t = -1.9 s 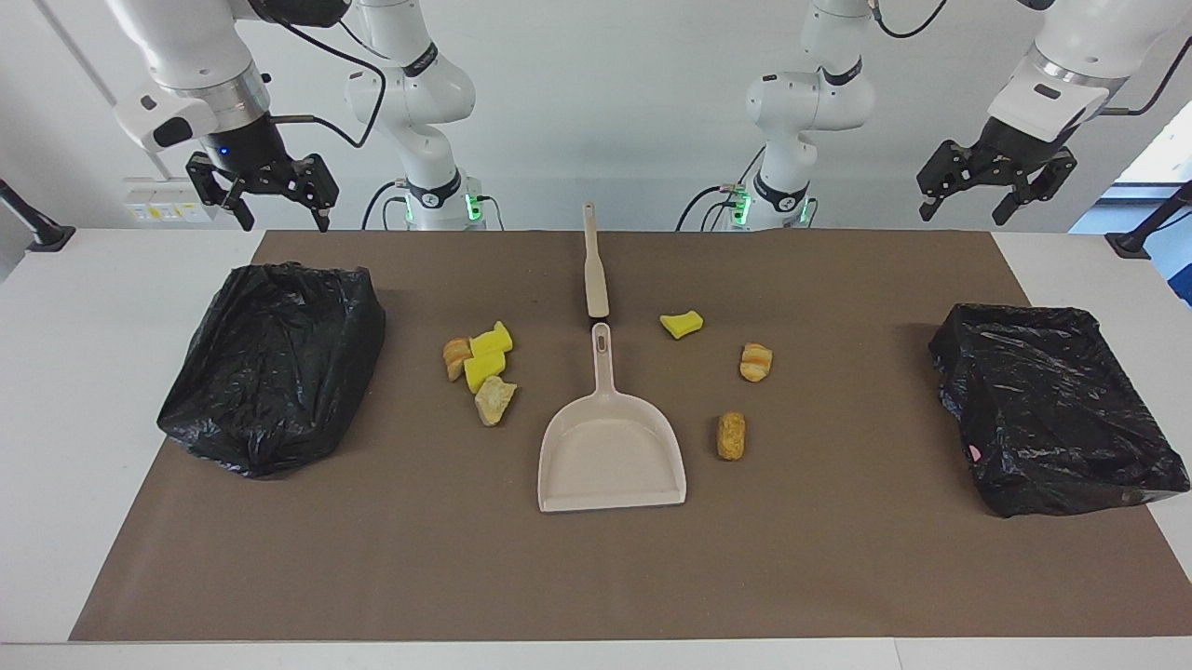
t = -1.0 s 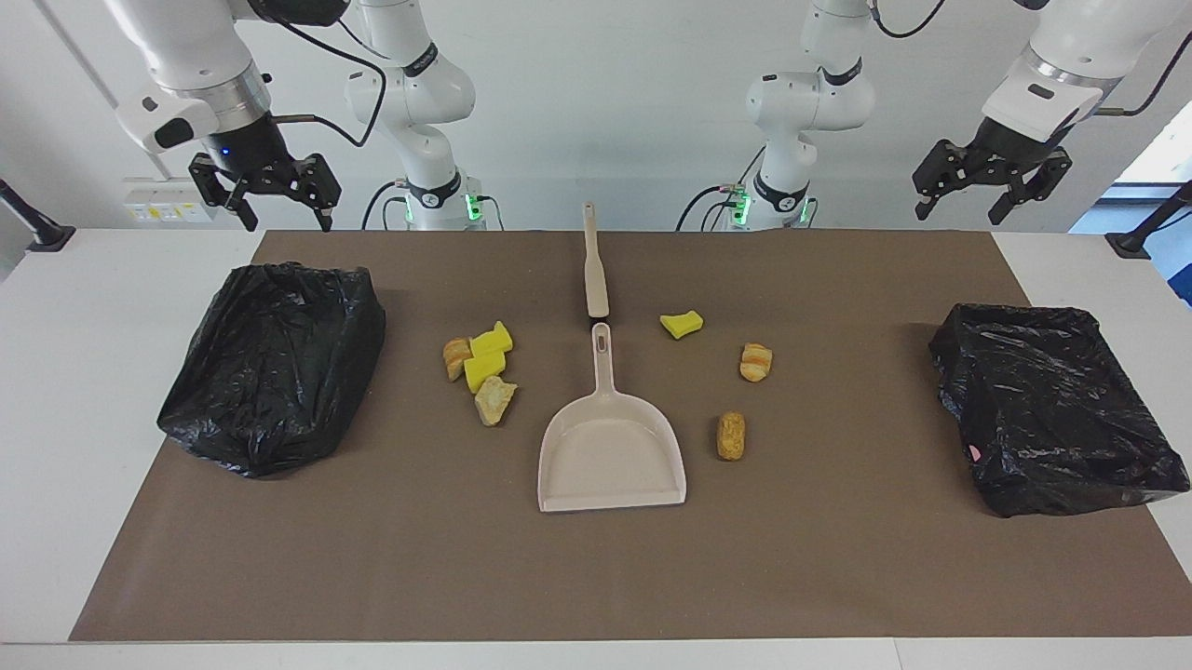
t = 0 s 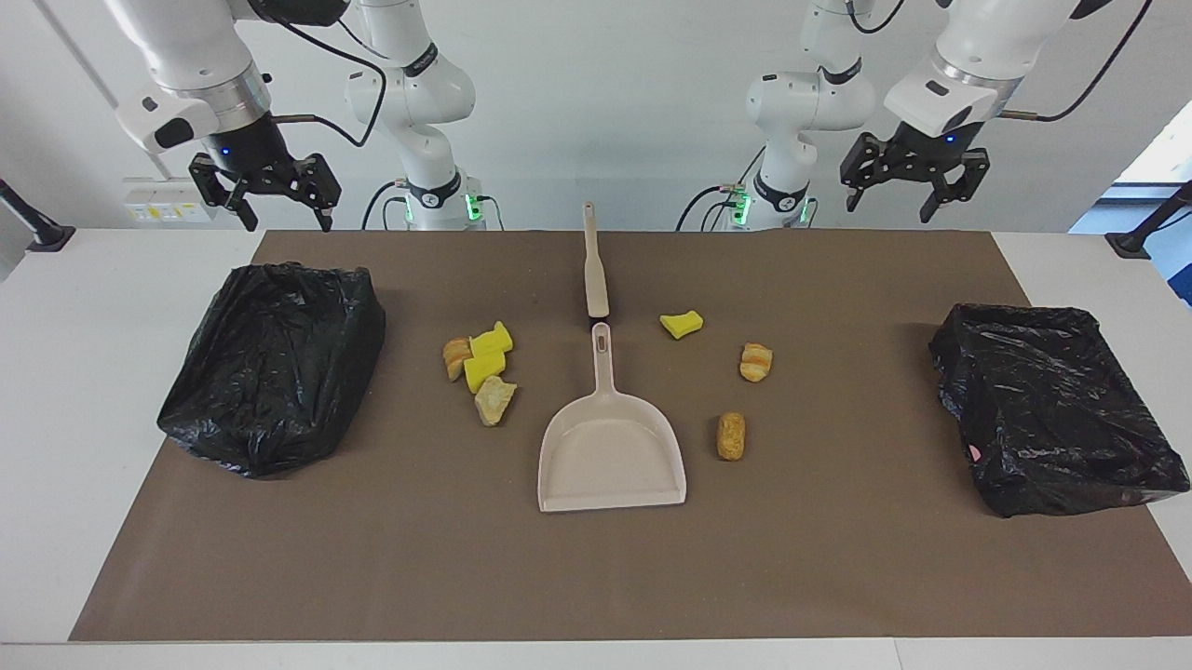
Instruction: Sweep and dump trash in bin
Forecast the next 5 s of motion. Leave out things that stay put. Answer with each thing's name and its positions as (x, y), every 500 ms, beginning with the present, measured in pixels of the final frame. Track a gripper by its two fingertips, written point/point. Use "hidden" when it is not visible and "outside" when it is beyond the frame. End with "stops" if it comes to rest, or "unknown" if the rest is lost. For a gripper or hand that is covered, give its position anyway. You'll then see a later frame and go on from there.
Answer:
beige hand brush: (594, 270) (594, 270) (594, 270) (594, 270) (594, 270) (594, 270) (594, 270) (605, 267) (679, 291) (739, 318) (791, 370)
robot's left gripper: (777, 212)/(842, 219) (676, 234)/(734, 239) (616, 240)/(668, 244) (584, 244)/(629, 247) (570, 240)/(613, 243) (574, 244)/(608, 246) (587, 245)/(599, 246) (610, 241)/(622, 241) (675, 254)/(688, 254) (760, 296)/(775, 297) (811, 335)/(825, 338)
robot's right gripper: (256, 227)/(325, 227) (258, 227)/(326, 228) (274, 230)/(339, 230) (280, 261)/(346, 260) (360, 318)/(424, 317) (441, 336)/(500, 335) (519, 348)/(577, 346) (551, 364)/(606, 361) (576, 369)/(629, 364) (578, 372)/(629, 366) (578, 362)/(628, 356)

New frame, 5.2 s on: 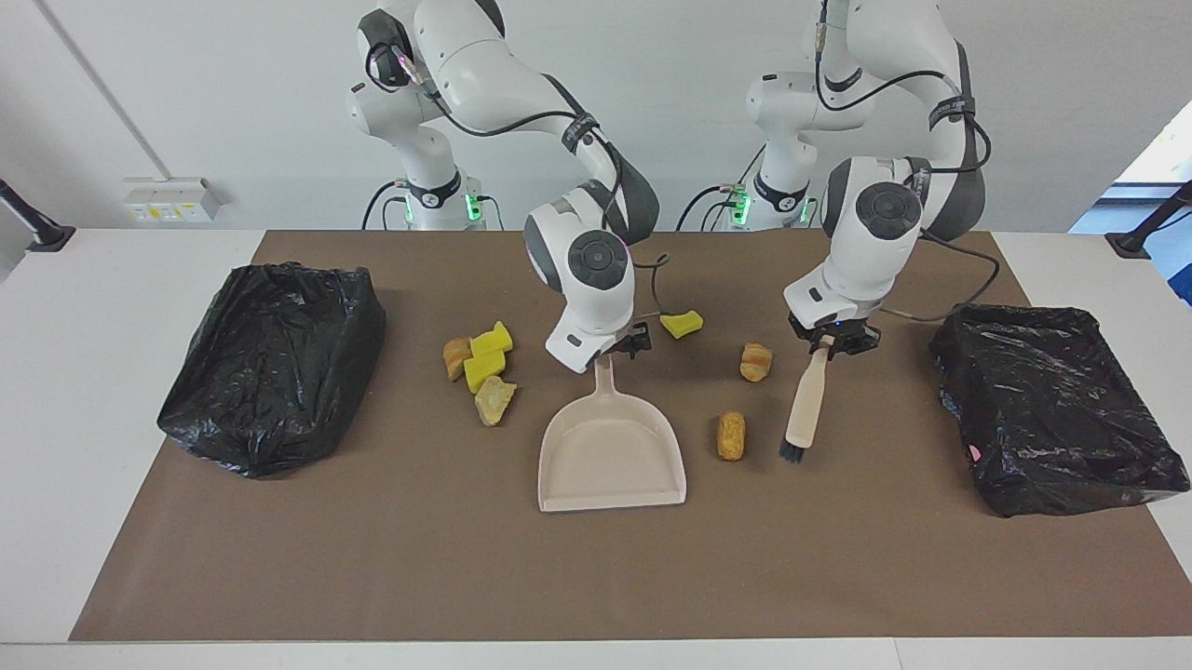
beige dustpan: (611, 443) (612, 443) (612, 443) (600, 435) (566, 405) (557, 379) (558, 355) (564, 338) (575, 324) stops
beige hand brush: (808, 393) (806, 440) (800, 461) (787, 451) (770, 416) (758, 382) (759, 362) (773, 352) (782, 341) (759, 331) (728, 322)
small croissant piece: (754, 361) (754, 361) (754, 361) (754, 361) (754, 361) (754, 361) (754, 361) (754, 361) (752, 361) (734, 360) (702, 353)
oblong brown bread roll: (730, 435) (730, 435) (730, 435) (728, 429) (722, 410) (718, 388) (716, 378) (718, 378) (719, 378) (712, 379) (691, 382)
robot's left gripper: (815, 354)/(830, 358) (832, 404)/(847, 412) (824, 421)/(838, 430) (808, 419)/(819, 430) (797, 397)/(806, 408) (792, 357)/(801, 368) (790, 327)/(801, 336) (792, 303)/(807, 305) (778, 301)/(792, 302) (741, 291)/(754, 292) (708, 286)/(721, 287)
robot's right gripper: (579, 361)/(629, 356) (591, 362)/(611, 360) (590, 363)/(607, 361) (566, 350)/(583, 344) (498, 328)/(514, 318) (470, 332)/(481, 318) (474, 321)/(480, 306) (486, 306)/(490, 292) (495, 306)/(498, 292) (503, 308)/(506, 295) (505, 310)/(507, 297)

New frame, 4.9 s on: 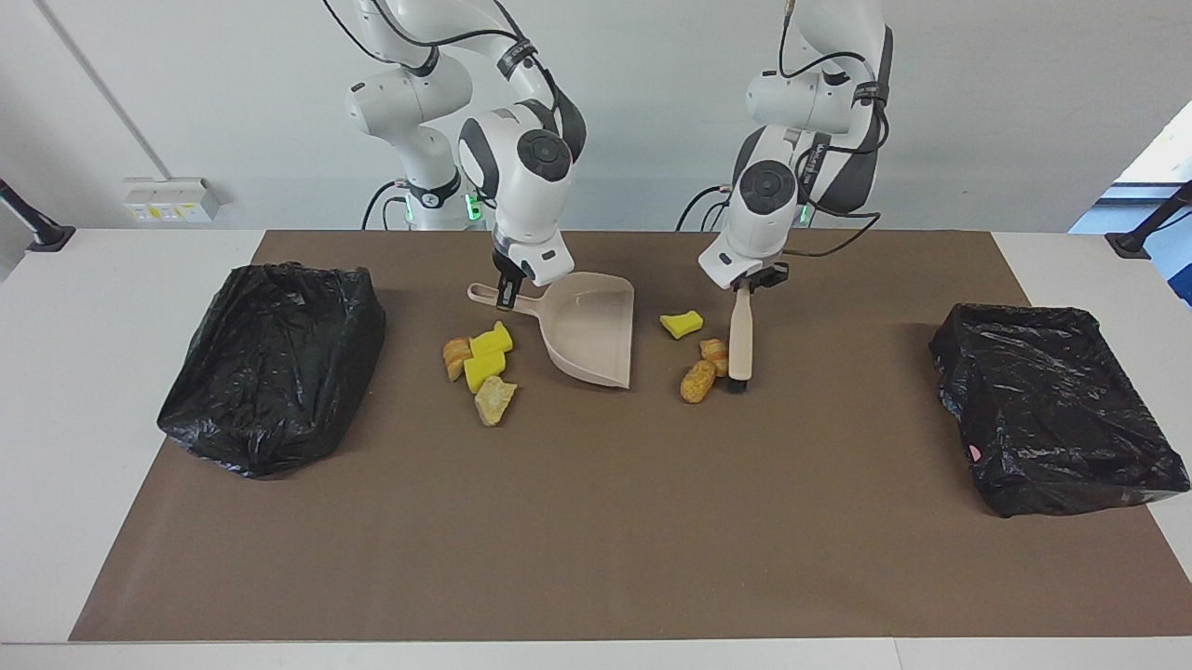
beige hand brush: (741, 326) (696, 314) (655, 300) (624, 283) (645, 296) (711, 342) (707, 339) (656, 304) (646, 296) (658, 288) (670, 270)
yellow sponge piece: (682, 324) (666, 320) (651, 318) hidden (592, 316) (590, 316) (590, 316) (587, 317) (574, 326) (568, 329) (552, 333)
small croissant piece: (713, 356) (675, 346) (654, 341) (638, 339) (661, 346) (661, 346) (659, 345) (617, 325) (604, 315) (598, 311) (584, 314)
oblong brown bread roll: (698, 381) (674, 383) (663, 382) (663, 381) (663, 381) (663, 381) (659, 380) (591, 356) (596, 358) (598, 359) (580, 365)
robot's left gripper: (714, 284)/(728, 286) (691, 280)/(703, 282) (651, 266)/(664, 269) (627, 243)/(640, 247) (645, 257)/(658, 261) (713, 304)/(726, 308) (712, 301)/(725, 305) (655, 266)/(667, 270) (633, 254)/(646, 258) (656, 250)/(669, 251) (661, 233)/(674, 232)

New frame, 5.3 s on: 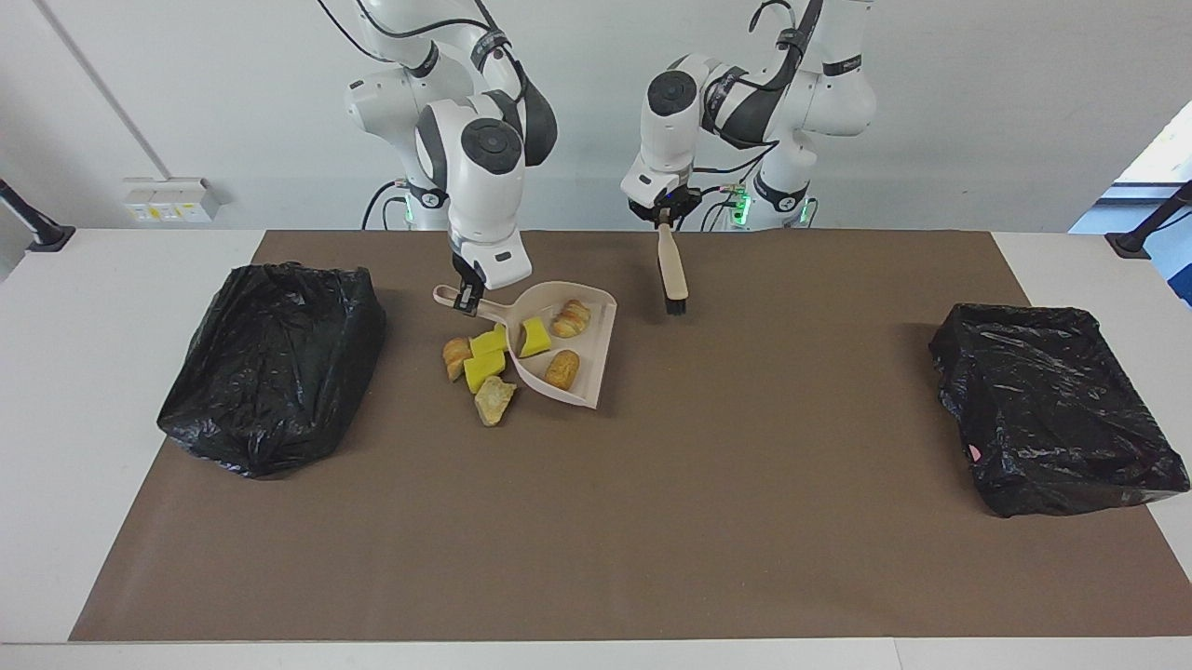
beige dustpan: (553, 339) (498, 336) (412, 325) (293, 302) (216, 315) (180, 330) (174, 339) (176, 342) (174, 340) (174, 329) (187, 317)
beige hand brush: (669, 255) (642, 244) (637, 244) stops
yellow sponge piece: (534, 337) (477, 334) (388, 323) (271, 300) (196, 313) (178, 332) (193, 349) (196, 351) (201, 347) (227, 349) (254, 351)
small croissant piece: (570, 318) (521, 314) (439, 303) (327, 281) (255, 295) (226, 313) (231, 325) (261, 340) (288, 350) stops
oblong brown bread roll: (561, 370) (501, 370) (410, 360) (288, 337) (218, 349) (197, 368) (204, 382) (206, 385) (212, 383) (242, 391) (257, 395)
robot's left gripper: (655, 227)/(667, 226) (630, 217)/(642, 216) (623, 215)/(635, 215) (618, 219)/(635, 218) (603, 226)/(644, 227) (639, 256)/(689, 258) (730, 259)/(788, 264) (831, 242)/(894, 246) (863, 230)/(929, 234) (870, 229)/(937, 236) (876, 229)/(943, 235)
robot's right gripper: (471, 314)/(476, 300) (404, 308)/(412, 293) (310, 298)/(320, 283) (182, 272)/(194, 257) (89, 279)/(101, 263) (51, 295)/(61, 278) (50, 305)/(60, 287) (47, 304)/(56, 286) (59, 294)/(69, 275) (72, 269)/(82, 251) (100, 257)/(108, 239)

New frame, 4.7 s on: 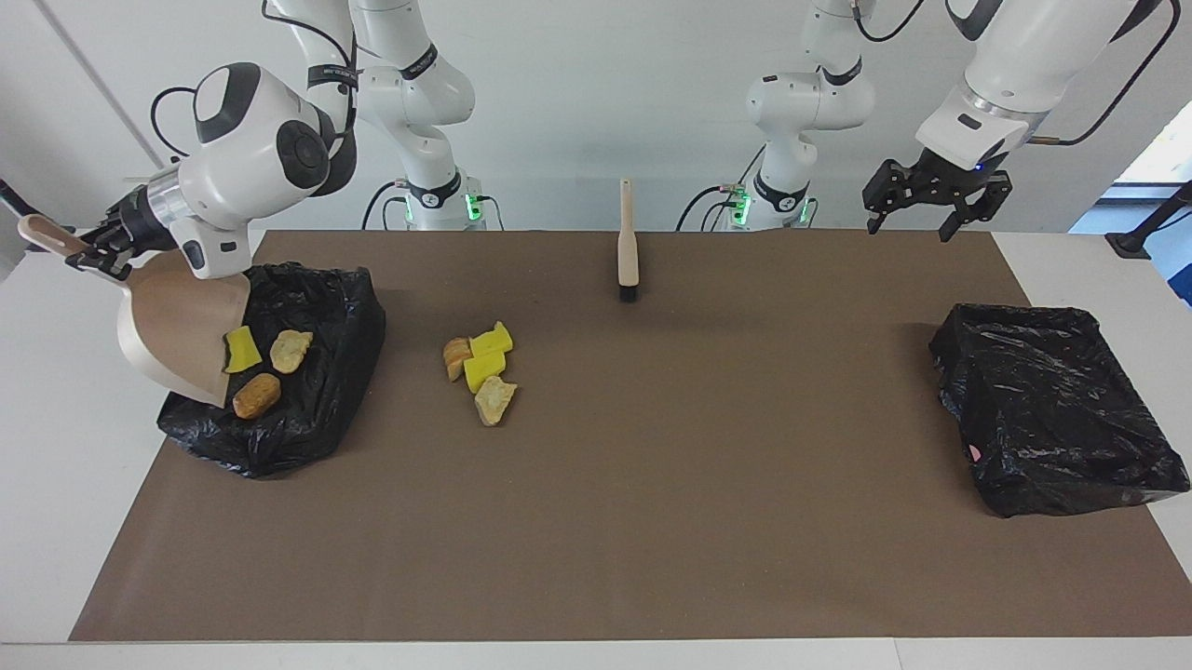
beige dustpan: (175, 324) (197, 312) (250, 301) (312, 313) (359, 343) (415, 376) (475, 393) (544, 401) (605, 410) (647, 417) (654, 420)
robot's left gripper: (876, 229)/(943, 235) (877, 229)/(943, 235) (885, 230)/(952, 236) (885, 230)/(952, 236) (890, 231)/(958, 236) (897, 233)/(964, 237) stops
robot's right gripper: (75, 263)/(85, 245) (101, 254)/(110, 236) (165, 228)/(174, 210) (229, 226)/(242, 213) (282, 253)/(299, 244) (358, 284)/(377, 278) (440, 299)/(459, 297) (537, 307)/(555, 307) (606, 326)/(623, 325) (629, 332)/(646, 331) (638, 335)/(655, 333)

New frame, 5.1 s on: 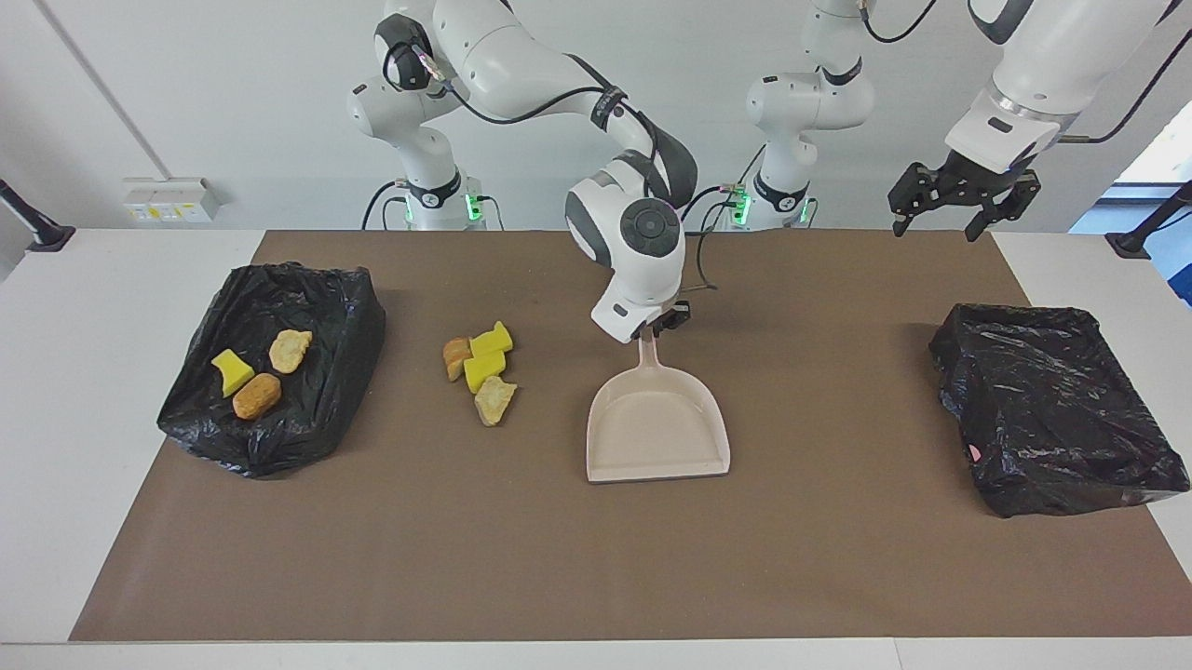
robot's left gripper: (902, 231)/(970, 235) (897, 234)/(965, 239) (852, 257)/(920, 266) (775, 291)/(839, 301) (695, 326)/(752, 331) (640, 343)/(692, 347) (623, 346)/(673, 350) (627, 352)/(664, 354) (637, 354)/(655, 355) (650, 351)/(667, 354) (669, 345)/(685, 353)
robot's right gripper: (637, 335)/(654, 334) (618, 337)/(669, 333) (586, 342)/(641, 340) (569, 284)/(622, 283) (588, 236)/(635, 237) (603, 219)/(646, 222) (611, 202)/(651, 205) (607, 204)/(646, 208) (614, 207)/(640, 210) (622, 213)/(633, 214) (613, 211)/(624, 213)

